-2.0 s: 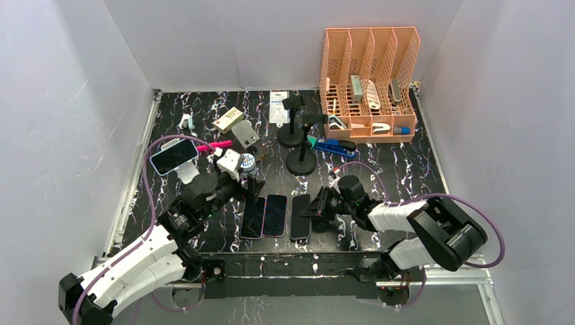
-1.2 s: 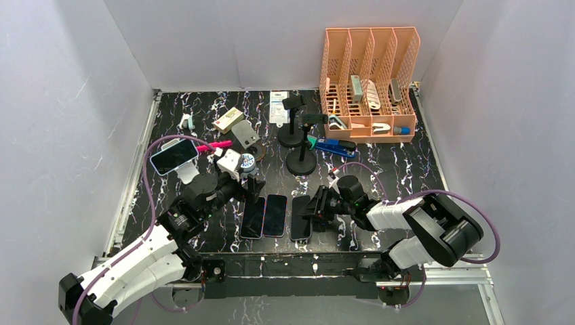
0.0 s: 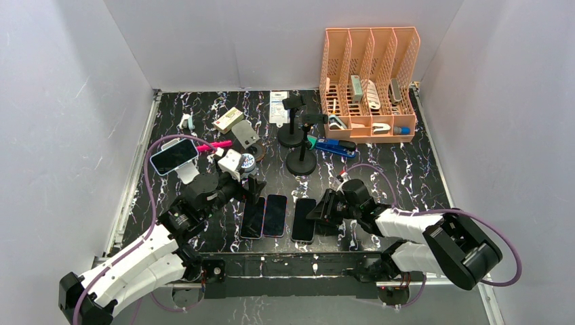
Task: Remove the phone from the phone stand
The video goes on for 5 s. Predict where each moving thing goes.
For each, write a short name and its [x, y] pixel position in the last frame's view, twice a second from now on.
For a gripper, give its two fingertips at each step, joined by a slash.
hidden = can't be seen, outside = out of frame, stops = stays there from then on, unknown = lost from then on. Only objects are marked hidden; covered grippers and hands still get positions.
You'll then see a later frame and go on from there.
robot's left gripper: [245, 169]/[266, 181] [246, 170]/[266, 182] [246, 170]/[267, 182] [246, 170]/[267, 182] [246, 170]/[267, 182] [246, 170]/[267, 182] [246, 170]/[267, 182] [245, 170]/[266, 181] [236, 157]/[260, 161] [229, 150]/[245, 140] [232, 140]/[245, 129]
robot's right gripper: [307, 215]/[313, 218] [309, 216]/[315, 219] [310, 217]/[316, 220] [313, 219]/[319, 222] [308, 219]/[314, 222] [306, 218]/[312, 221] [304, 217]/[309, 219] [305, 216]/[311, 218] [317, 197]/[324, 197] [322, 202]/[329, 202] [324, 201]/[332, 200]

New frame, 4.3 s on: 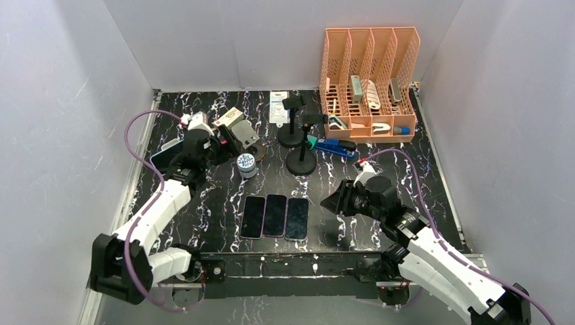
grey stand with round wooden base: [249, 139] [249, 139] [250, 139] [252, 138] [257, 137] [263, 133] [261, 126] [259, 127] stops
robot's left gripper: [223, 151]/[242, 143] [232, 144]/[246, 133] [237, 139]/[247, 130] [246, 130]/[249, 127] [254, 126]/[254, 125] [261, 124]/[261, 123] [261, 114]/[262, 113] [259, 123]/[262, 119] [251, 125]/[262, 117] [219, 119]/[234, 107] [183, 168]/[203, 152]

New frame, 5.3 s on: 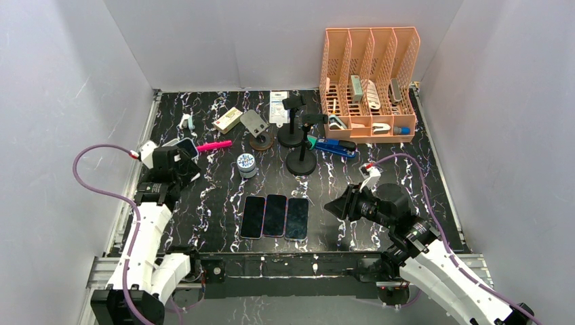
robot's left gripper: [174, 185]/[192, 167] [161, 186]/[174, 164] [163, 174]/[174, 152] [170, 176]/[183, 157] [173, 183]/[183, 163] [171, 175]/[182, 157] [175, 170]/[184, 153] [179, 168]/[187, 152] [180, 169]/[189, 153] [177, 174]/[187, 157] [178, 154]/[192, 137]

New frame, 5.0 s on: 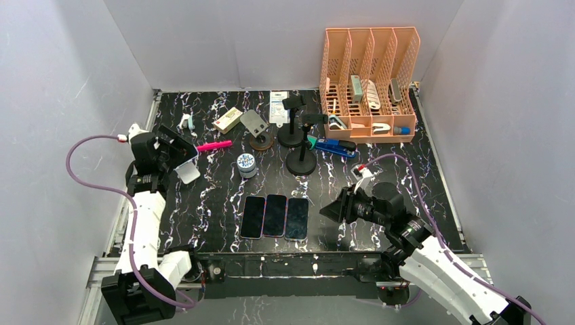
robot's left gripper: [177, 155]/[190, 138] [195, 146]/[213, 135] [194, 154]/[216, 146] [167, 145]/[192, 132] [163, 163]/[189, 152] [156, 169]/[181, 156] [157, 168]/[182, 155] [155, 146]/[182, 133] [168, 145]/[191, 132] [165, 133]/[181, 116] [165, 119]/[188, 112]
robot's right gripper: [320, 210]/[326, 208] [298, 208]/[304, 203] [248, 178]/[256, 171] [217, 150]/[225, 145] [197, 146]/[209, 140] [193, 149]/[204, 145] [194, 150]/[205, 145] [209, 176]/[219, 165] [257, 212]/[265, 196] [271, 223]/[279, 205] [275, 225]/[282, 206]

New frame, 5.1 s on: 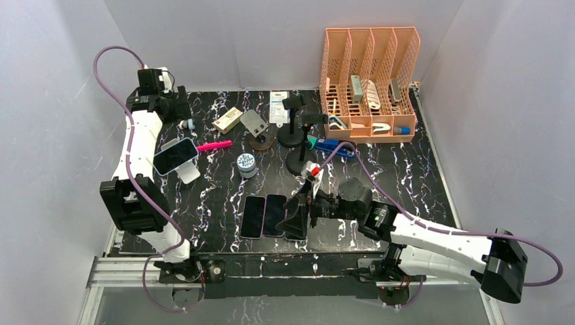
robot's left gripper: [161, 122]/[186, 117] [155, 133]/[178, 128] [177, 151]/[190, 139] [180, 188]/[181, 187] [174, 202]/[175, 201] [176, 196]/[176, 194] [178, 188]/[178, 187] [182, 182]/[182, 181] [196, 173]/[196, 172] [200, 179]/[200, 178] [192, 178]/[194, 173]
robot's right gripper: [275, 225]/[283, 206] [279, 228]/[286, 208] [279, 228]/[287, 208] [279, 226]/[288, 207] [283, 225]/[293, 206] [284, 224]/[294, 205] [286, 224]/[297, 205] [287, 224]/[298, 205] [288, 225]/[300, 207] [290, 225]/[302, 206] [295, 226]/[307, 208]

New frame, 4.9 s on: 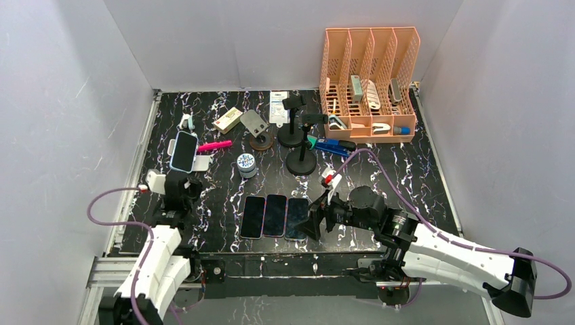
robot's left gripper: [196, 182]/[197, 178] [169, 172]/[185, 153] [168, 178]/[183, 159] [169, 181]/[181, 162] [174, 175]/[181, 160] [175, 172]/[180, 160] [176, 167]/[180, 158] [177, 166]/[180, 159] [179, 166]/[181, 162] stops

